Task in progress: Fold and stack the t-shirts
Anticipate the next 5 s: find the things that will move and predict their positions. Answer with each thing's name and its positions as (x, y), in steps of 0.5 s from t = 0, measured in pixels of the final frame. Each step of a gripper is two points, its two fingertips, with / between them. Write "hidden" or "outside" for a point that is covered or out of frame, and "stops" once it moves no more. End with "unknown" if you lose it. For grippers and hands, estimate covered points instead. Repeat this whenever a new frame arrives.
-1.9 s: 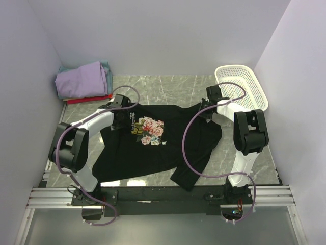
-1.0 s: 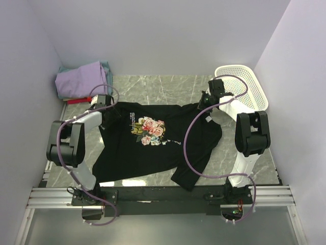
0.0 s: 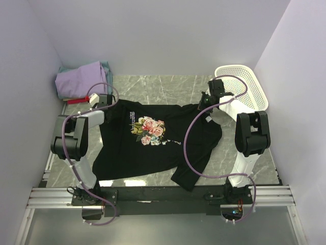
robot's left gripper: (111, 116)/(111, 116) (102, 110)/(102, 110) (92, 102)/(92, 102) (89, 107)/(93, 104) (105, 104)/(109, 101) (108, 104)/(112, 100) (107, 108)/(111, 104) (109, 103)/(109, 103) (110, 101)/(110, 101) (106, 94)/(106, 94) (105, 111)/(105, 111)
robot's right gripper: (197, 111)/(197, 111) (203, 110)/(203, 110) (210, 100)/(210, 100) (213, 94)/(213, 94) (211, 95)/(212, 96) (210, 96)/(211, 96) (209, 96)/(211, 97) (209, 96)/(211, 97) (210, 96)/(212, 97) (214, 97)/(216, 97) (217, 102)/(218, 102)

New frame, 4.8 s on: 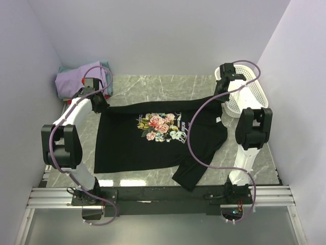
black floral t-shirt: (159, 137) (160, 140) (160, 141) (160, 141) (160, 141) (160, 141) (160, 141) (158, 139) (153, 135) (151, 132) (151, 132)
robot's left gripper: (106, 110)/(106, 110) (104, 120)/(104, 120) (105, 126)/(106, 125) (103, 127)/(104, 127) (95, 129)/(106, 124) (114, 108)/(125, 102) (118, 118)/(128, 113) (110, 115)/(120, 110) (99, 108)/(109, 103) (109, 102)/(121, 97) (111, 132)/(124, 126)
robot's right gripper: (216, 102)/(218, 102) (217, 112)/(219, 112) (217, 118)/(218, 118) (217, 130)/(217, 130) (216, 123)/(228, 126) (202, 109)/(213, 113) (200, 116)/(212, 120) (199, 111)/(210, 115) (196, 99)/(207, 103) (200, 88)/(213, 91) (190, 139)/(204, 139)

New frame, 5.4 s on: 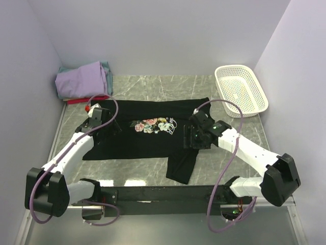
robot's left gripper: (106, 138)/(118, 130) (101, 147)/(113, 138) (100, 149)/(113, 140) (100, 150)/(113, 141) (100, 150)/(113, 141) (99, 149)/(114, 140) (101, 154)/(115, 144) (103, 158)/(116, 147) (103, 157)/(117, 147) (102, 156)/(115, 145) (107, 165)/(118, 153)
robot's right gripper: (184, 148)/(198, 148) (181, 156)/(194, 156) (188, 155)/(188, 155) (199, 162)/(199, 162) (204, 169)/(215, 173) (201, 178)/(213, 182) (199, 183)/(210, 186) (196, 185)/(206, 188) (196, 186)/(196, 186) (194, 168)/(194, 168) (195, 159)/(195, 159)

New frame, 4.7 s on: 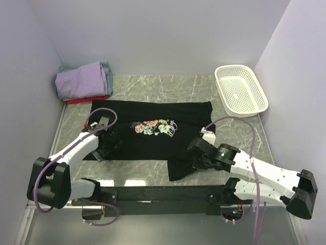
black floral t-shirt: (154, 133) (153, 132) (153, 131) (152, 131) (151, 129) (151, 129) (152, 127) (152, 125) stops
robot's left gripper: (105, 159)/(117, 148) (105, 165)/(114, 153) (104, 162)/(109, 155) (106, 151)/(106, 151) (109, 153)/(109, 153) (109, 151)/(109, 151) (110, 144)/(110, 144) (109, 134)/(109, 134) (112, 130)/(112, 129) (103, 125)/(110, 124) (98, 121)/(112, 117)
robot's right gripper: (194, 164)/(194, 164) (196, 158)/(196, 158) (196, 152)/(196, 152) (197, 151)/(197, 151) (202, 145)/(202, 145) (208, 145)/(208, 145) (210, 138)/(211, 139) (210, 127)/(210, 127) (207, 124)/(208, 124) (203, 114)/(213, 115) (198, 115)/(208, 117)

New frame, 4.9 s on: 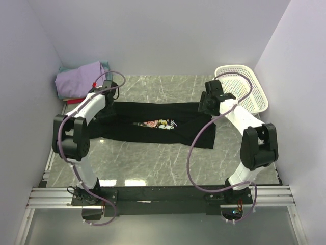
robot's left gripper: (97, 121)/(108, 118) (105, 123)/(118, 118) (106, 123)/(119, 119) (106, 124)/(119, 119) (106, 124)/(119, 120) (107, 125)/(120, 120) (107, 125)/(120, 121) (107, 125)/(119, 121) (107, 125)/(119, 121) (110, 121)/(123, 117) (115, 119)/(127, 115)
robot's right gripper: (200, 112)/(211, 114) (191, 130)/(200, 133) (184, 131)/(192, 134) (180, 134)/(189, 137) (183, 132)/(192, 135) (183, 135)/(191, 138) (185, 138)/(187, 139) (182, 121)/(182, 121) (173, 108)/(181, 109) (184, 108)/(195, 110) (191, 122)/(201, 125)

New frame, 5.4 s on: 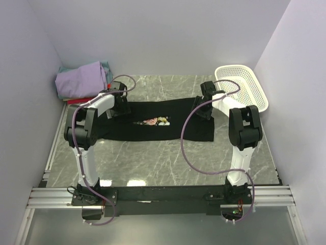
black floral t-shirt: (153, 120) (156, 125) (159, 134) (162, 142) (162, 144) (162, 144) (162, 144) (164, 140) (163, 134) (160, 131) (160, 131)
robot's left gripper: (115, 120)/(127, 116) (125, 139)/(138, 137) (145, 165)/(160, 164) (138, 108)/(155, 104) (145, 105)/(158, 103) (151, 103)/(160, 100) (154, 102)/(162, 99) (160, 97)/(160, 97) (136, 88)/(136, 88) (127, 91)/(136, 85) (132, 108)/(146, 104)
robot's right gripper: (191, 116)/(200, 120) (184, 100)/(193, 103) (176, 89)/(184, 94) (187, 79)/(196, 84) (195, 108)/(205, 112) (196, 115)/(206, 119) (193, 114)/(202, 119) (190, 101)/(191, 102) (187, 88)/(188, 89) (193, 91)/(198, 95) (186, 103)/(193, 106)

